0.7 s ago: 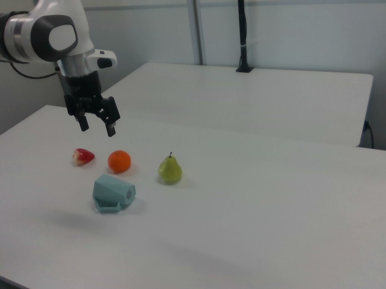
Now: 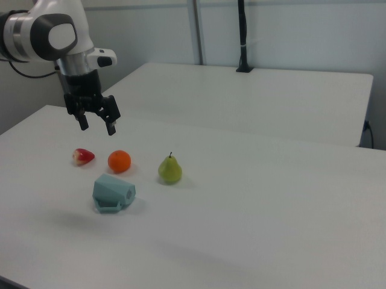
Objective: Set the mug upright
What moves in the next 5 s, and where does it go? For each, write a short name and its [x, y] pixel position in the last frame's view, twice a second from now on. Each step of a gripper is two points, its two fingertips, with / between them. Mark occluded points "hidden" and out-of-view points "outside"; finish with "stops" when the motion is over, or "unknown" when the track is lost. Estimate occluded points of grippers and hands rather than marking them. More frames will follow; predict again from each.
teal mug: [113, 193] [113, 193] [113, 193] [113, 193] [113, 193] [114, 193] [114, 191] [110, 185] [107, 179] [105, 178] [103, 178]
robot gripper: [85, 128]/[112, 134] [77, 133]/[101, 128] [76, 143]/[96, 132] [84, 161]/[99, 148] [92, 179]/[101, 164] [102, 187]/[108, 177] [111, 185]/[116, 183] [111, 181]/[115, 179] [110, 177]/[115, 176] [105, 171]/[117, 171] [98, 164]/[119, 166]

